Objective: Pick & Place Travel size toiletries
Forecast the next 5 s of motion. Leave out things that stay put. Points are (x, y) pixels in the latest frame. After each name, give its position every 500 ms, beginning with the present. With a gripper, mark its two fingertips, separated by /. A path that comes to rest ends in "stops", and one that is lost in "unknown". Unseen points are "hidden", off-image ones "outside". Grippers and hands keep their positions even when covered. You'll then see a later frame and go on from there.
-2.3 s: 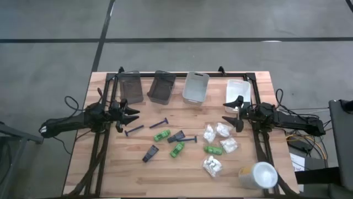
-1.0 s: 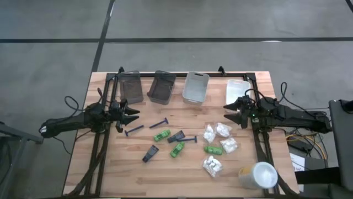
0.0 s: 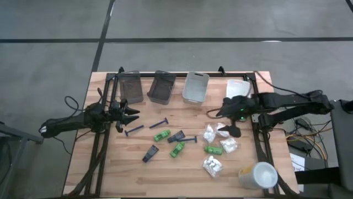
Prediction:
clear packet with white contents: (223, 129) (223, 129) (223, 129) (223, 129) (223, 129) (223, 128) (224, 125) (222, 122) (220, 110) (229, 89) (235, 86)
robot's right gripper: (218, 130)/(216, 116) (219, 133)/(220, 120) (220, 136)/(222, 124) (220, 137)/(222, 126) (221, 134)/(223, 127) (221, 129)/(221, 127) (222, 126)/(223, 123) (220, 122)/(220, 120) (218, 110)/(219, 108) (226, 89)/(228, 87) (238, 81)/(241, 80)

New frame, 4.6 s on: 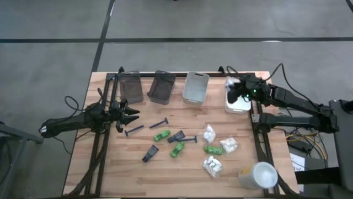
clear packet with white contents: (232, 85) (236, 87) (237, 90) (236, 93) stops
robot's right gripper: (228, 86)/(231, 84) (241, 81)/(245, 81) (243, 89)/(247, 89) (243, 86)/(246, 86) (233, 93)/(239, 93) (225, 97)/(230, 96) (218, 107)/(221, 104) (214, 120)/(217, 115) (212, 128)/(216, 121) (211, 135)/(214, 125) (207, 138)/(210, 129)

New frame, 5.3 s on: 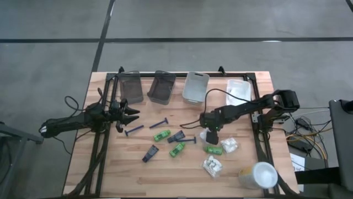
clear packet with white contents: (207, 135) (206, 134) (206, 130) (208, 121) (216, 103) (223, 89) (233, 81) (239, 82) (239, 87) (240, 92) (241, 94)
robot's right gripper: (208, 135)/(209, 128) (209, 132)/(209, 130) (211, 129)/(211, 127) (212, 120)/(213, 119) (219, 104)/(220, 103) (228, 92)/(228, 92) (237, 85)/(238, 85) (244, 83)/(245, 84) (244, 94)/(245, 94) (243, 98)/(246, 99) (239, 97)/(246, 99)

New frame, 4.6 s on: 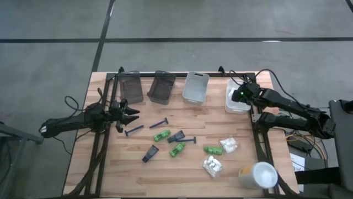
robot's right gripper: (242, 97)/(246, 98) (238, 97)/(247, 99) (237, 89)/(247, 86) (229, 91)/(237, 86) (221, 108)/(226, 101) (219, 136)/(221, 126) (225, 144)/(224, 136) (227, 143)/(226, 134) (230, 150)/(227, 137) (229, 149)/(227, 138) (229, 148)/(228, 140)

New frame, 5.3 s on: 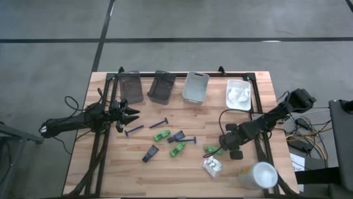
clear packet with white contents: hidden hidden (228, 141) (222, 130) (216, 115) (212, 98) (222, 83) (233, 86) (236, 88) stops
robot's right gripper: (229, 147)/(228, 143) (231, 146)/(231, 143) (229, 144)/(229, 141) (222, 135)/(223, 132) (211, 118)/(212, 116) (207, 99)/(209, 98) (218, 85)/(220, 84) (232, 89)/(234, 88) (241, 90)/(245, 90) (239, 91)/(246, 90) (236, 90)/(246, 87)

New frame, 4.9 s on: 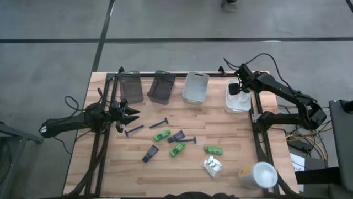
robot's right gripper: (236, 89)/(246, 88) (232, 87)/(243, 84) (226, 88)/(235, 82) (216, 98)/(224, 89) (212, 117)/(216, 106) (213, 136)/(214, 124) (212, 150)/(209, 139) (211, 162)/(204, 149) (215, 170)/(207, 158) (213, 167)/(207, 157) (211, 163)/(208, 159)

